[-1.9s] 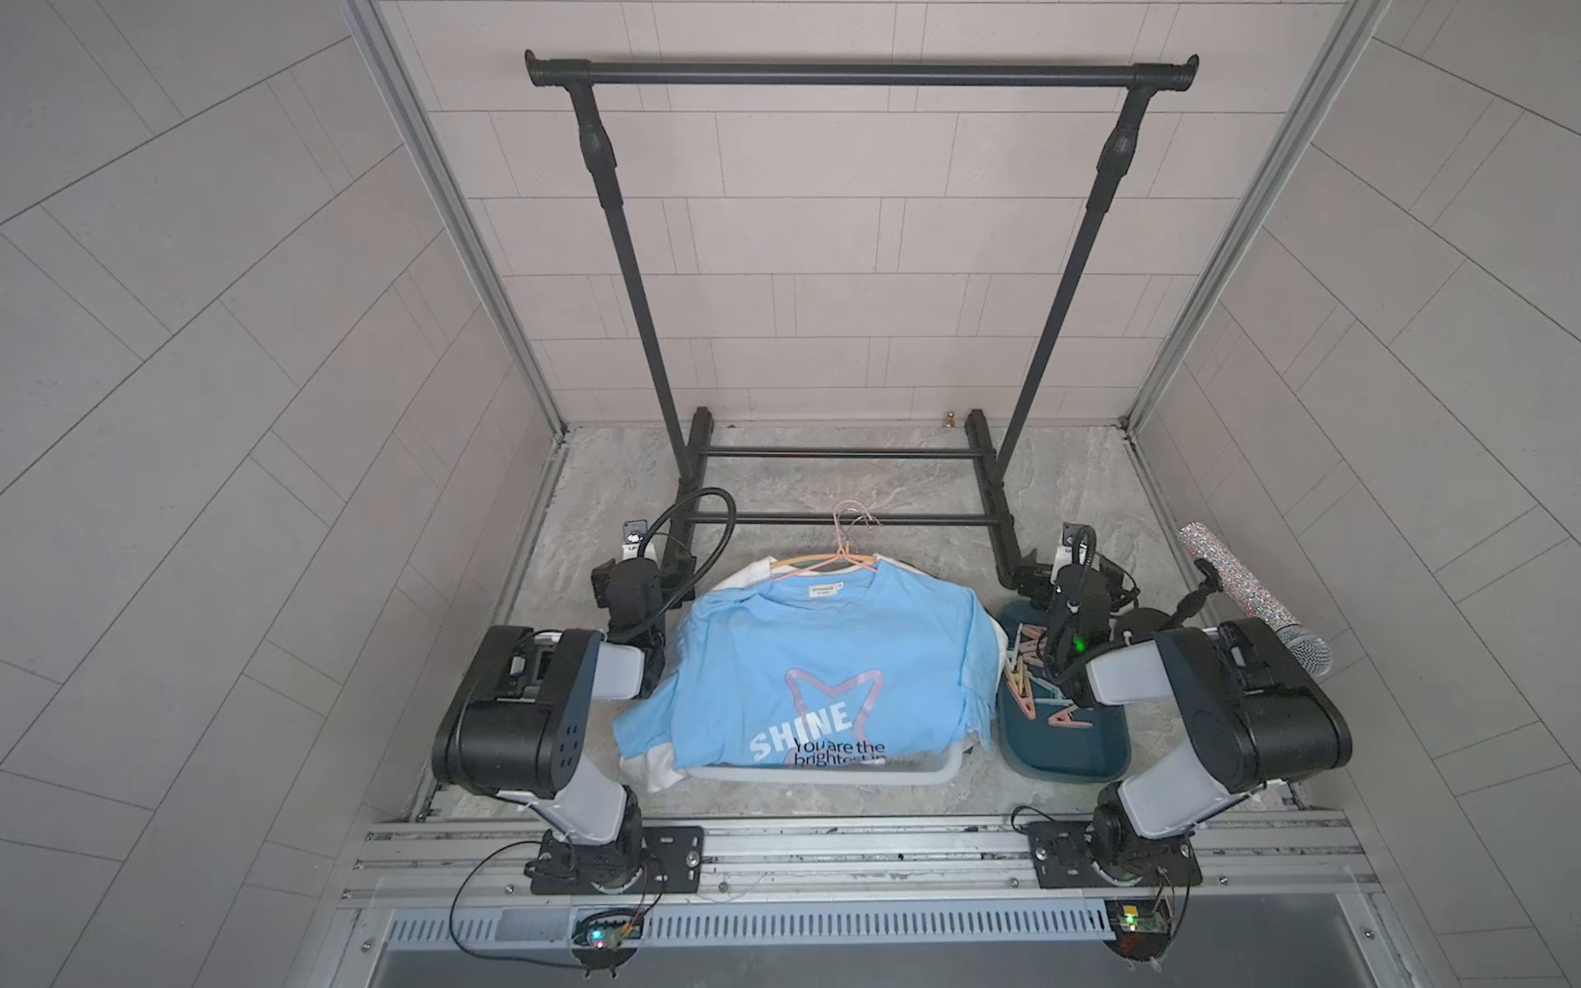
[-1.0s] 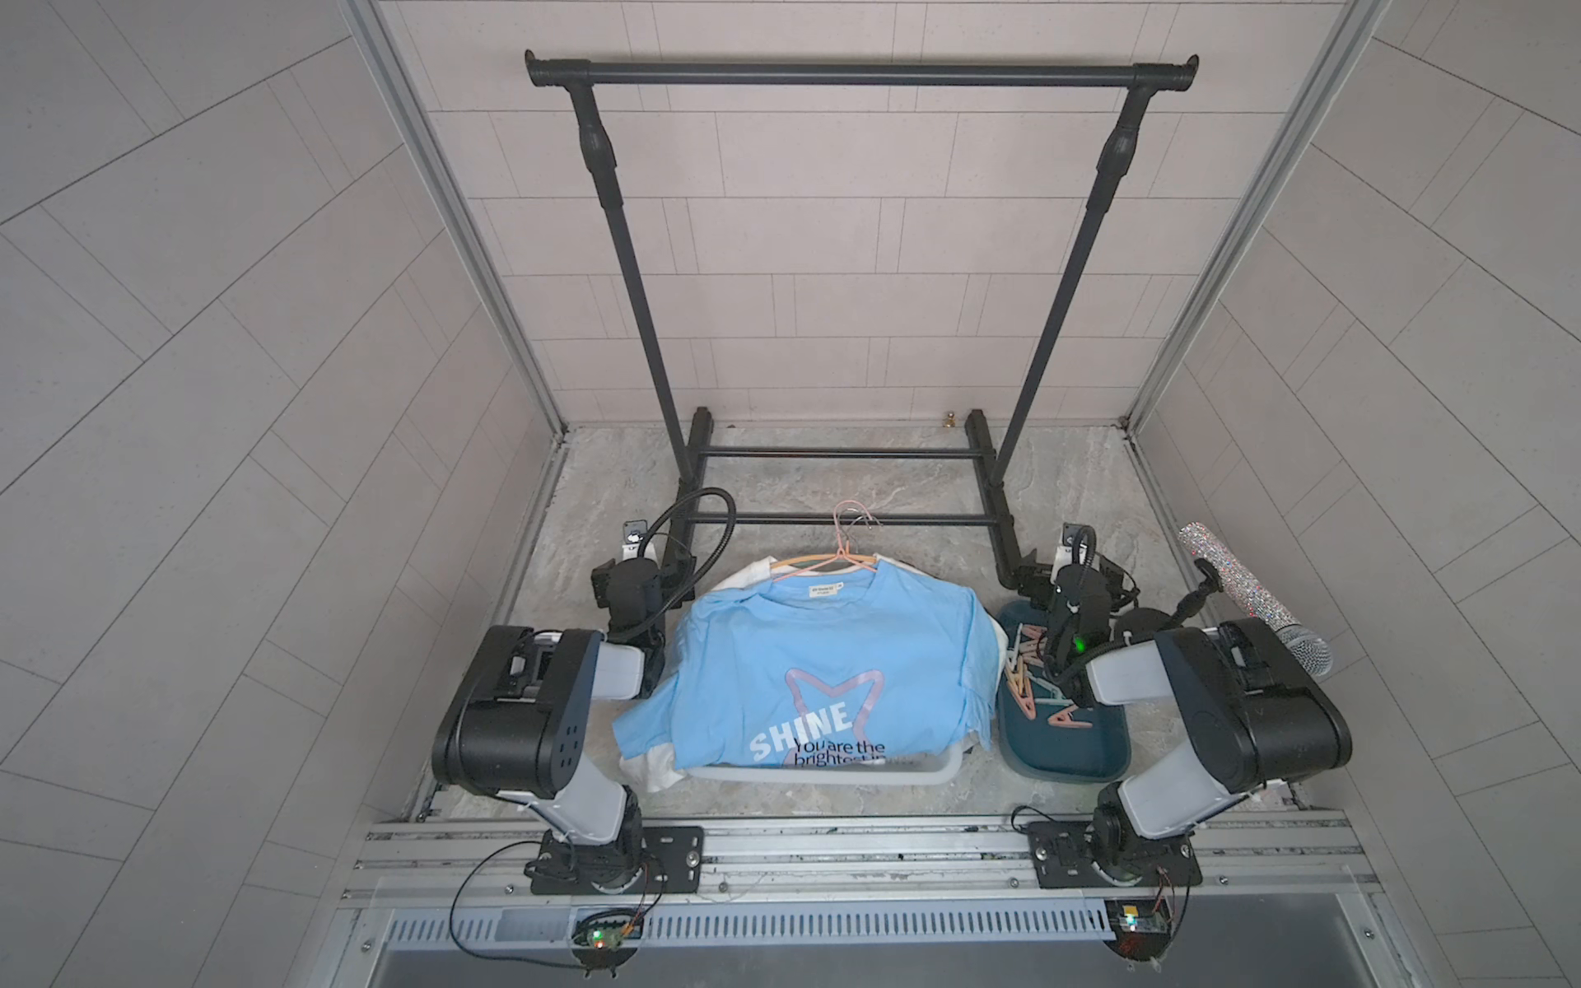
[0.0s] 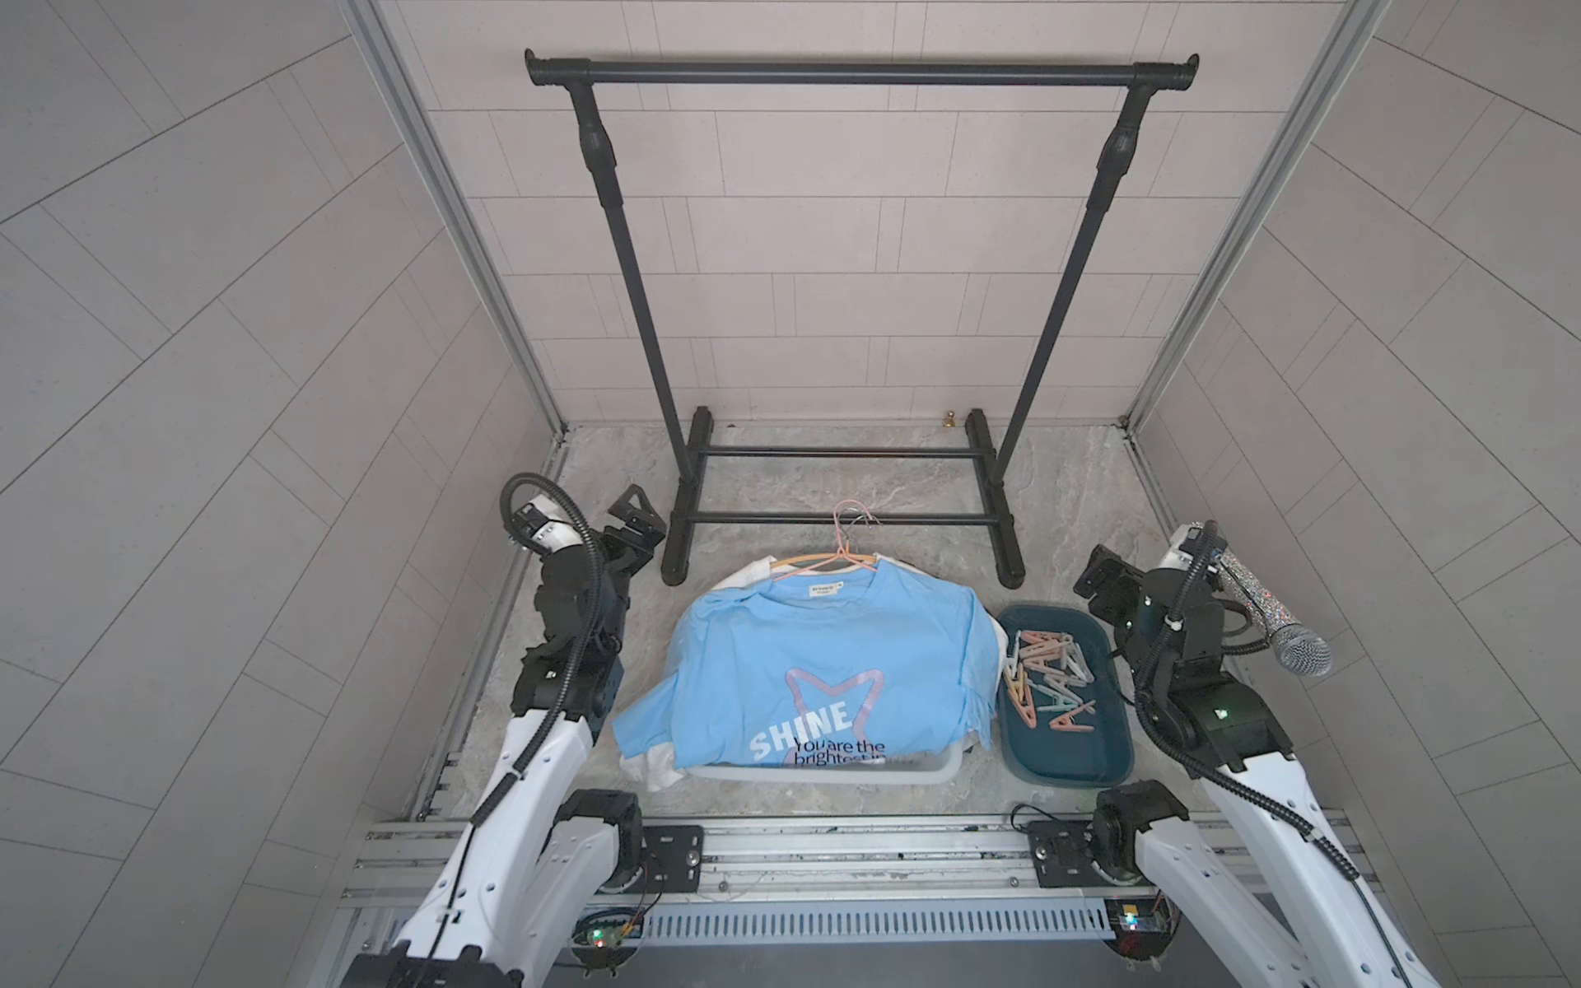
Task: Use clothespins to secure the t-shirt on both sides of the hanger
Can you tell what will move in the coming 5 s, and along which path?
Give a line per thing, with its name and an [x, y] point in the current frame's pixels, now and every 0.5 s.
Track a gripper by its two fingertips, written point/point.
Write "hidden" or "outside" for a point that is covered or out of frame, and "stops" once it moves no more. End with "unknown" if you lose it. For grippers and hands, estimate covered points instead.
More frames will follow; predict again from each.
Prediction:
beige clothespin: [1065, 679] [1065, 679] [1065, 679] [1065, 679] [1065, 679] [1067, 675] [1071, 662] [1026, 610] [963, 568] [913, 564] [893, 571]
left gripper: [632, 487]/[662, 524] [666, 517]/[688, 547] [699, 548]/[714, 571] [699, 548]/[714, 571] [699, 548]/[714, 571] [699, 548]/[714, 571] [715, 550]/[732, 569] [804, 566]/[829, 598] [867, 575]/[899, 614] [868, 571]/[898, 603] [869, 573]/[895, 597]
right gripper: [1077, 583]/[1097, 546] [1067, 622]/[1083, 592] [1057, 662]/[1070, 637] [1056, 674]/[1067, 654] [1056, 682]/[1065, 668] [1063, 678]/[1071, 665] [1067, 657]/[1076, 647] [1029, 611]/[1038, 597] [974, 566]/[977, 548] [926, 545]/[923, 528] [906, 550]/[903, 533]

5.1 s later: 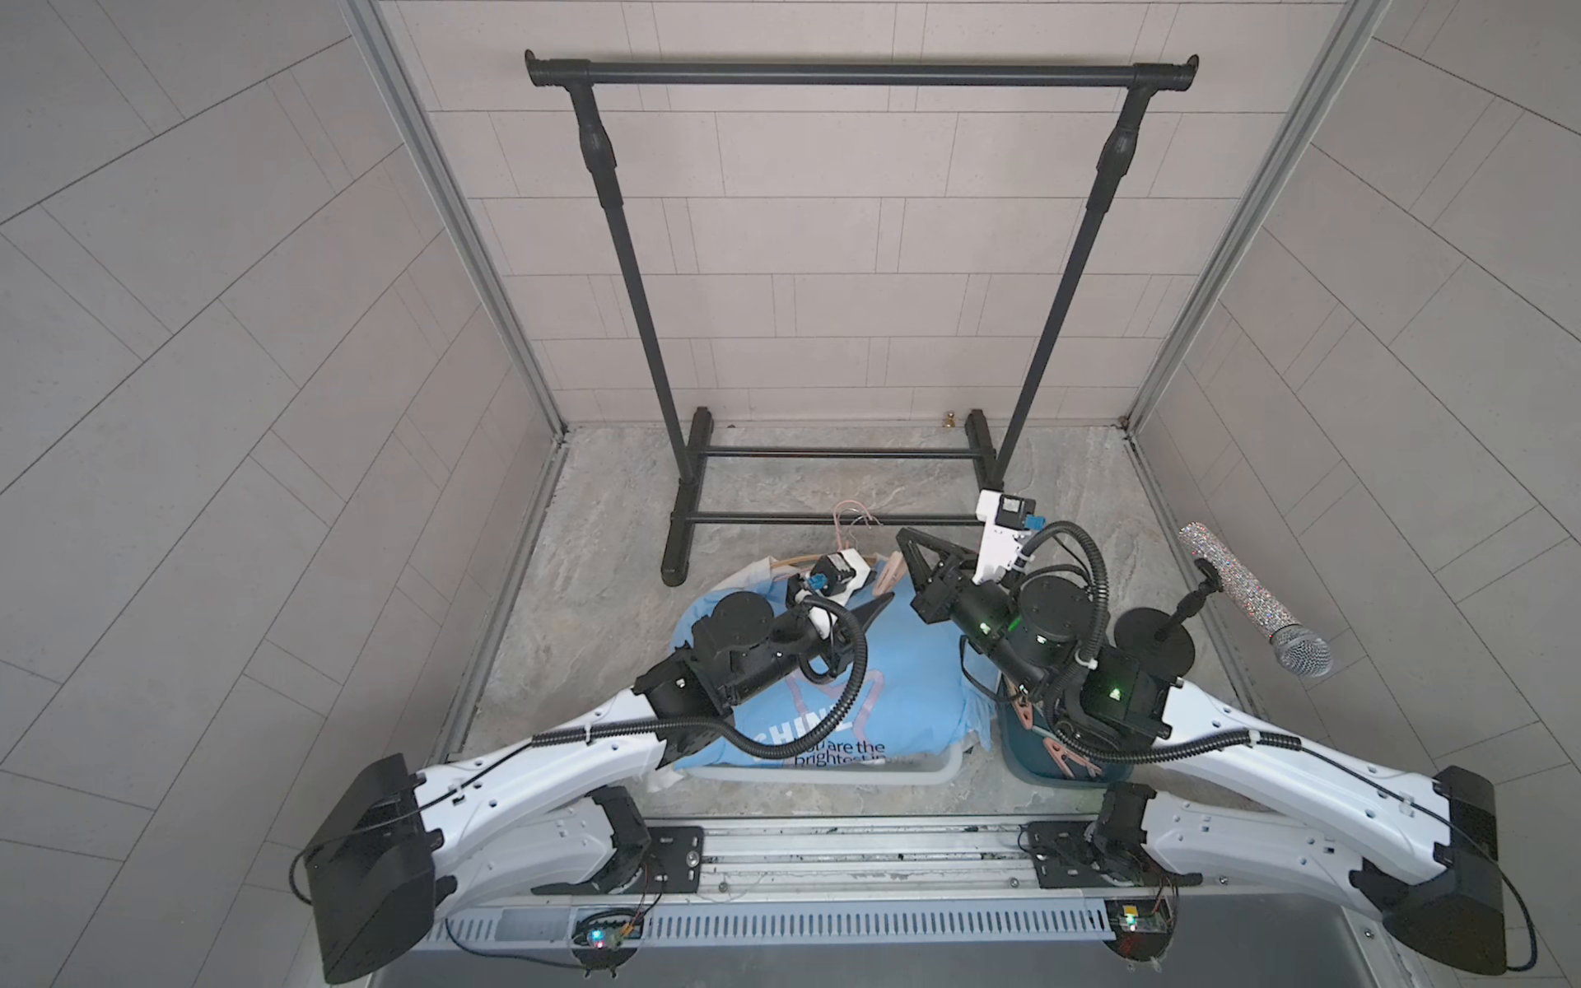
beige clothespin: [889, 573] [877, 579] [867, 587] [862, 595] [866, 601] [912, 595] [958, 589] [984, 587] stops
left gripper: [870, 573]/[894, 595] [862, 582]/[876, 597] [855, 591]/[862, 601] [849, 600]/[857, 609] [844, 603]/[852, 610] [841, 580]/[853, 585] [837, 557]/[854, 561] stops
right gripper: [902, 551]/[899, 534] [909, 560]/[938, 544] [906, 571]/[943, 556] [886, 584]/[900, 568] [878, 595]/[874, 578] [922, 593]/[919, 576] [967, 591]/[964, 574] [991, 591]/[989, 574] stops

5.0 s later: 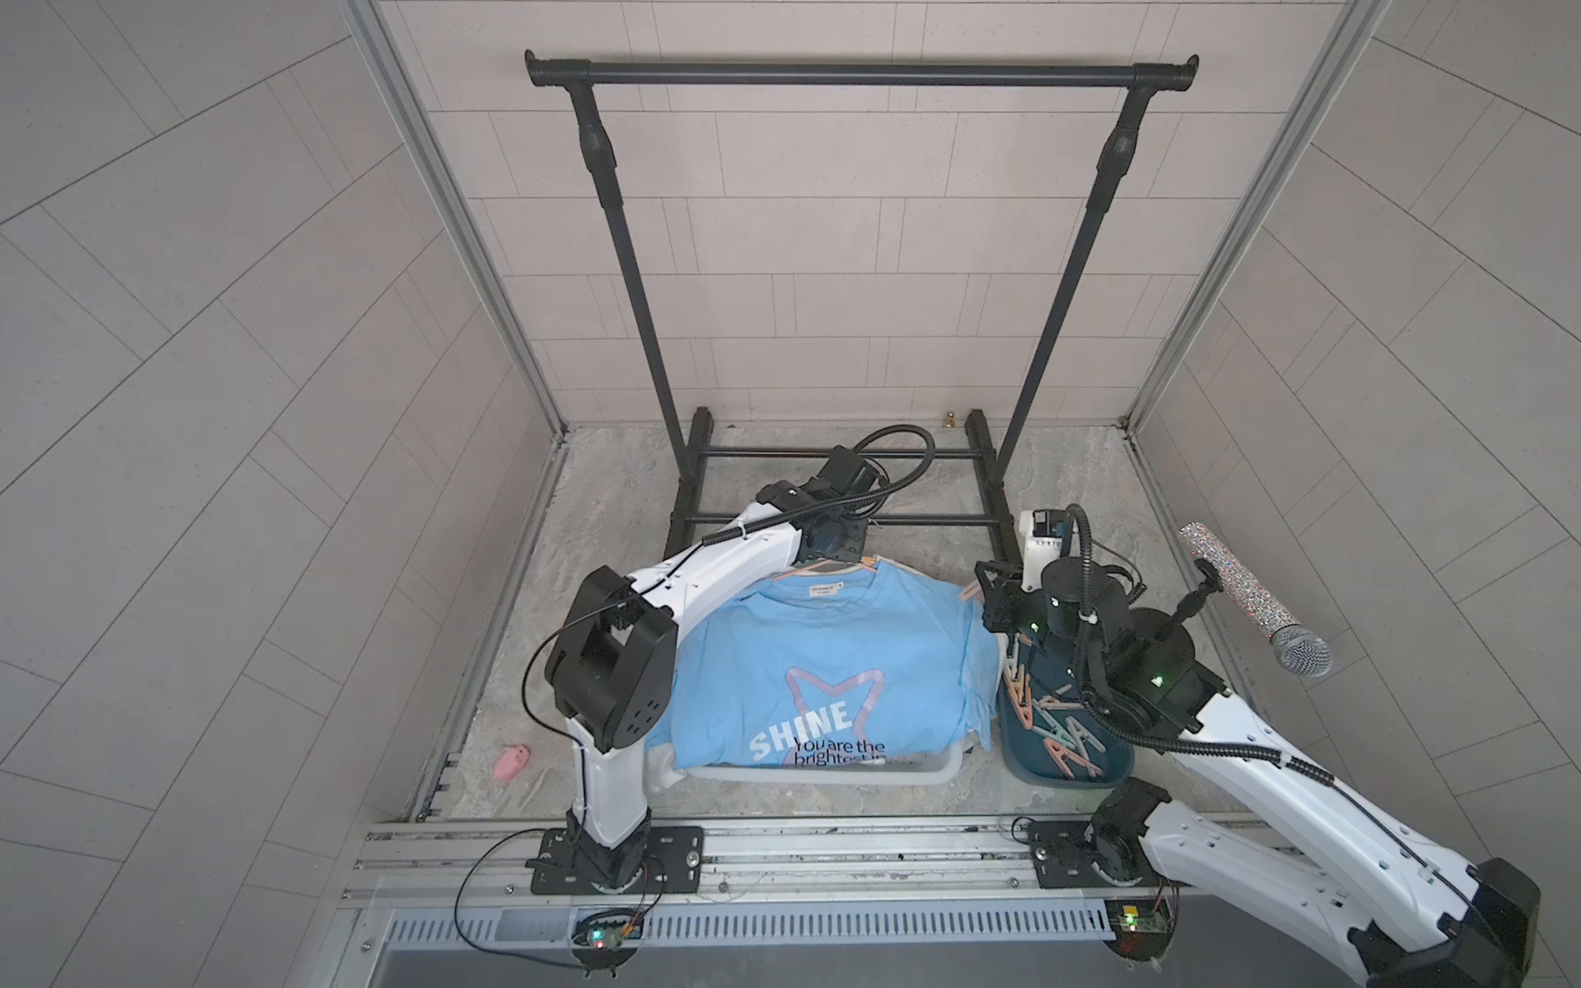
beige clothespin: [973, 590] [973, 590] [973, 589] [970, 585] [968, 582] [965, 580] [960, 575] [956, 571] [951, 559] [939, 551] [936, 546]
pink wire hanger: [837, 566] [837, 566] [837, 566] [837, 565] [834, 565] [832, 564] [826, 558] [829, 545] [835, 531] [837, 519] [837, 514]
left gripper: [835, 553]/[855, 553] [837, 553]/[855, 553] [828, 548]/[844, 548] [830, 546]/[842, 546] [829, 544]/[839, 544] [828, 542]/[837, 542] [825, 535]/[832, 535] [834, 521]/[841, 521] [840, 507]/[847, 507] [840, 496]/[847, 498] [837, 492]/[845, 494]
right gripper: [983, 590]/[978, 573] [983, 590]/[978, 573] [983, 589]/[978, 572] [980, 585]/[975, 567] [978, 581]/[973, 564] [975, 578]/[970, 560] [969, 572]/[964, 555] [963, 566]/[958, 551] [958, 554]/[954, 539] [946, 546]/[941, 532] [924, 538]/[956, 526]

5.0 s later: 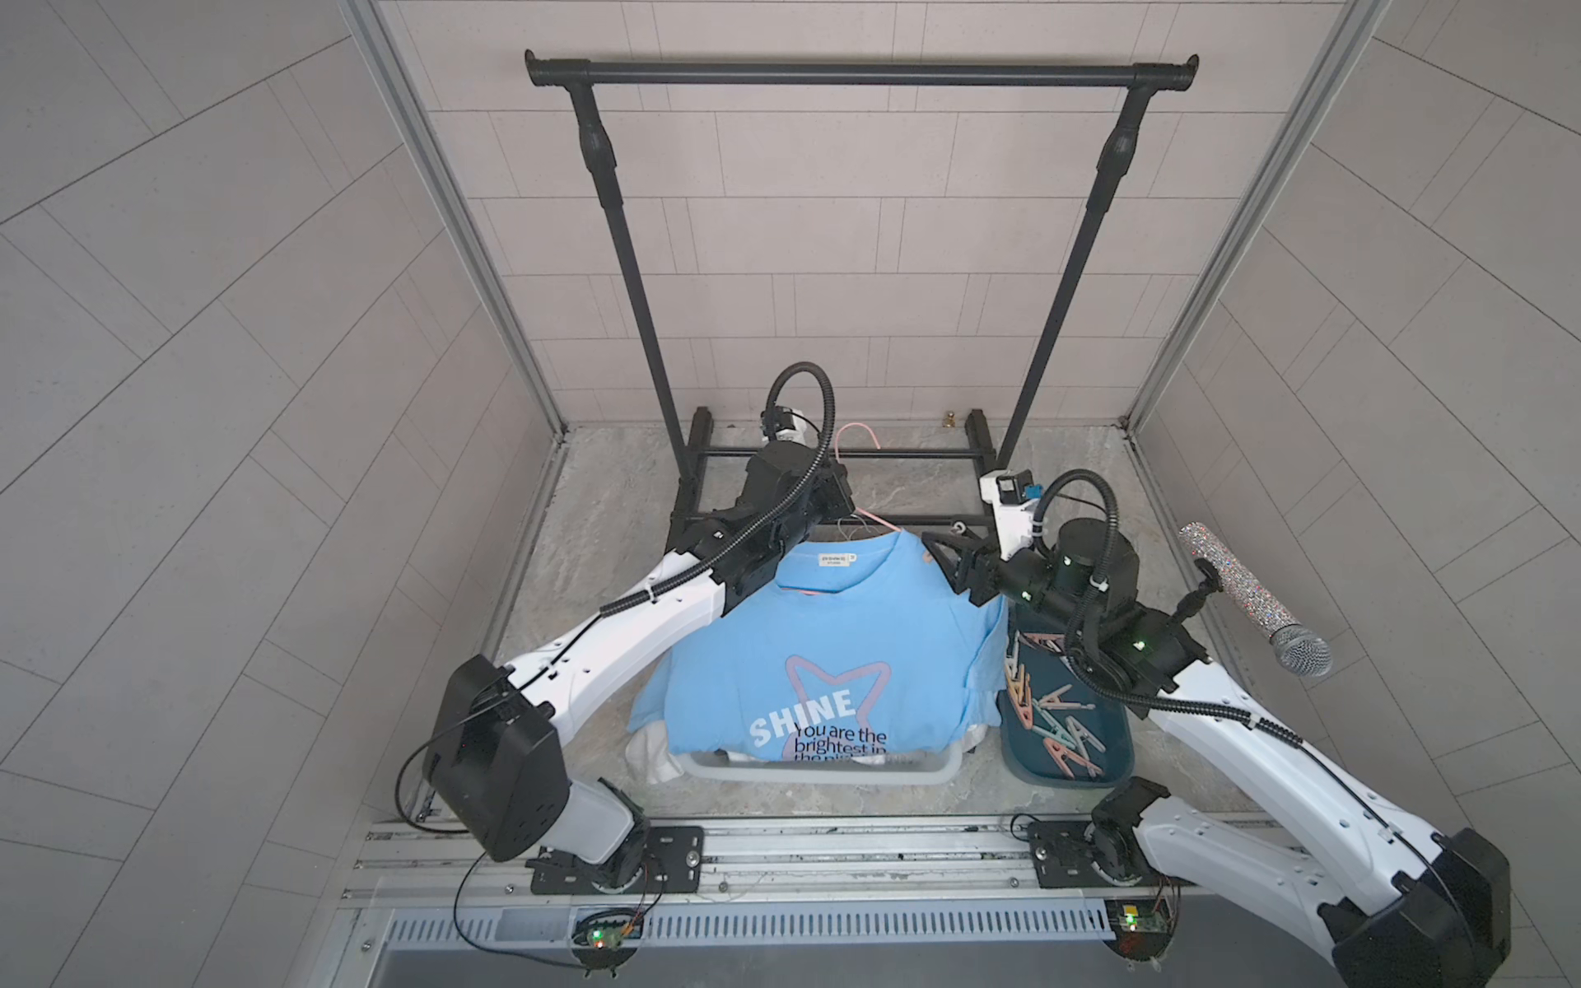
pink clothespin: [1043, 692] [1043, 692] [1043, 692] hidden hidden hidden hidden hidden [1045, 655] [1004, 576] [920, 530]
pink wire hanger: [837, 514] [830, 529] [827, 553] stops
left gripper: [837, 492]/[845, 494] [835, 506]/[842, 509] [835, 531]/[842, 534] [835, 541]/[842, 543] [835, 541]/[842, 543] [835, 541]/[842, 543] [835, 541]/[842, 543] [832, 539]/[842, 542] [820, 528]/[838, 533] [814, 544]/[835, 549] [827, 544]/[863, 559]
right gripper: [924, 538]/[956, 526] [1025, 600]/[1030, 563] [1045, 679]/[1057, 655] [1030, 694]/[1045, 677] [1028, 695]/[1043, 678] [1030, 697]/[1045, 682] [1031, 696]/[1044, 682] [1035, 690]/[1042, 679] [1047, 667]/[1053, 655] [1008, 579]/[1011, 565] [925, 531]/[926, 516]

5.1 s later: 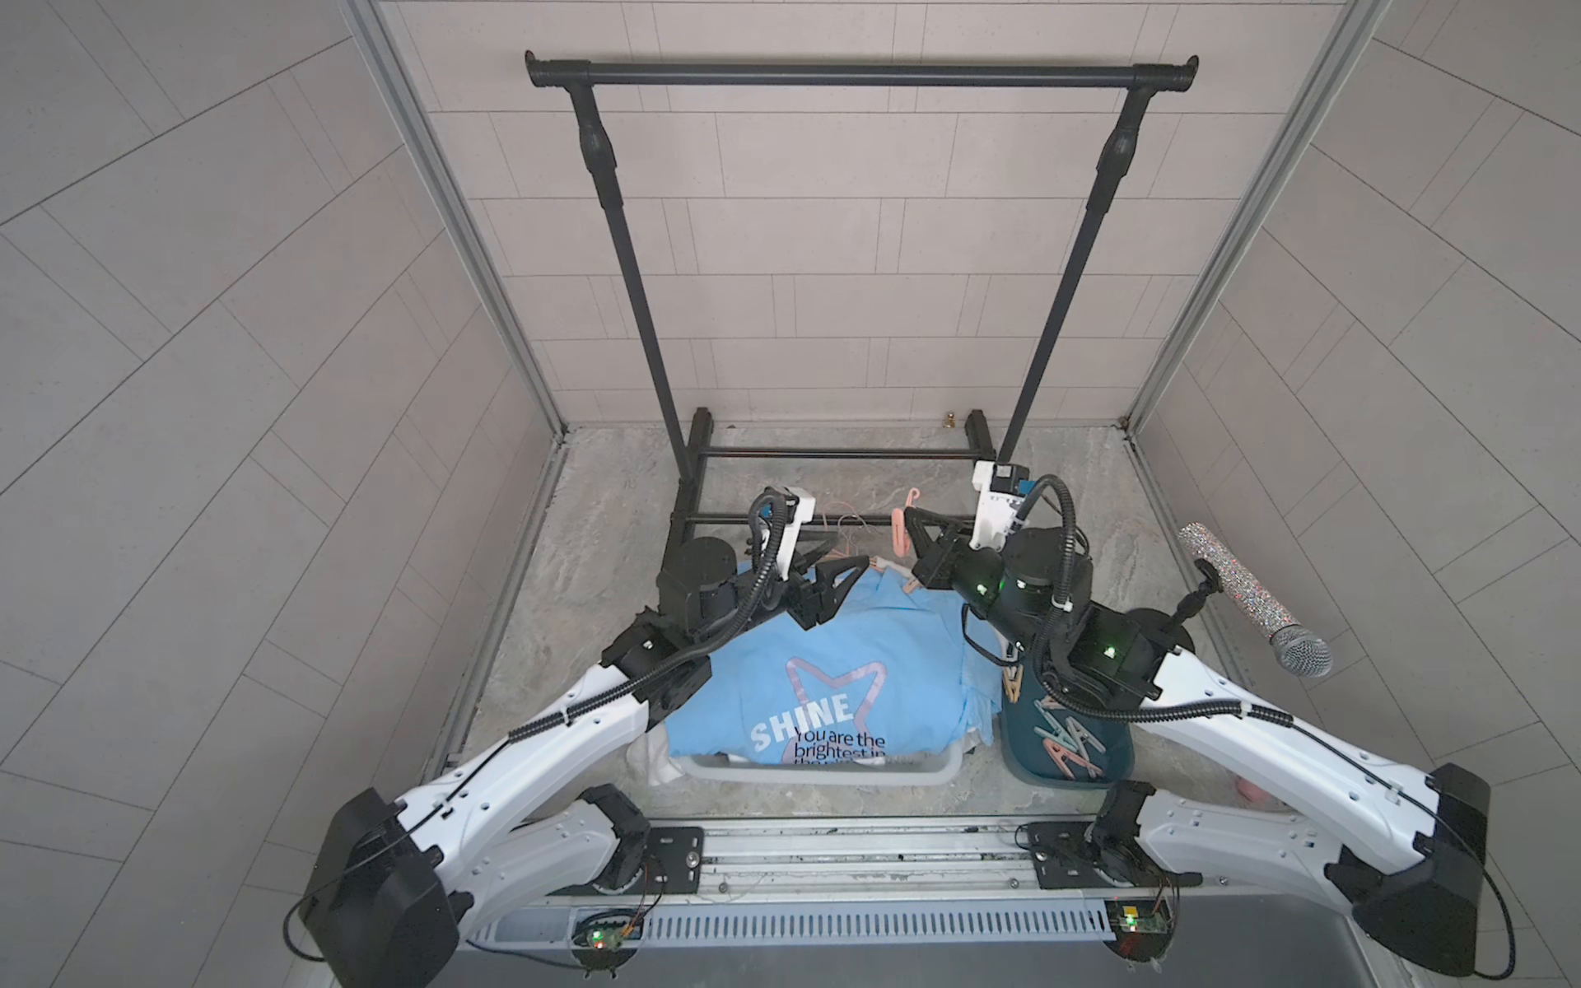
pink clothespin: [902, 524] [861, 521] [839, 521] [823, 519] [833, 524] [834, 528] [820, 520] [799, 520] [741, 590] [737, 583] [745, 553]
left gripper: [830, 543]/[870, 561] [830, 544]/[866, 556] [832, 546]/[851, 553] [817, 546]/[830, 548] [813, 543]/[823, 551] [814, 547]/[828, 561] [782, 528]/[809, 561] [711, 477]/[720, 522] [674, 477]/[689, 516] stops
right gripper: [907, 524]/[907, 509] [866, 521]/[866, 507] [844, 522]/[845, 509] [832, 530]/[845, 517] [818, 553]/[845, 529] [816, 546]/[838, 530] [809, 533]/[821, 521] [791, 527]/[800, 516] [734, 603]/[739, 590] [728, 592]/[735, 583] [736, 559]/[743, 549]

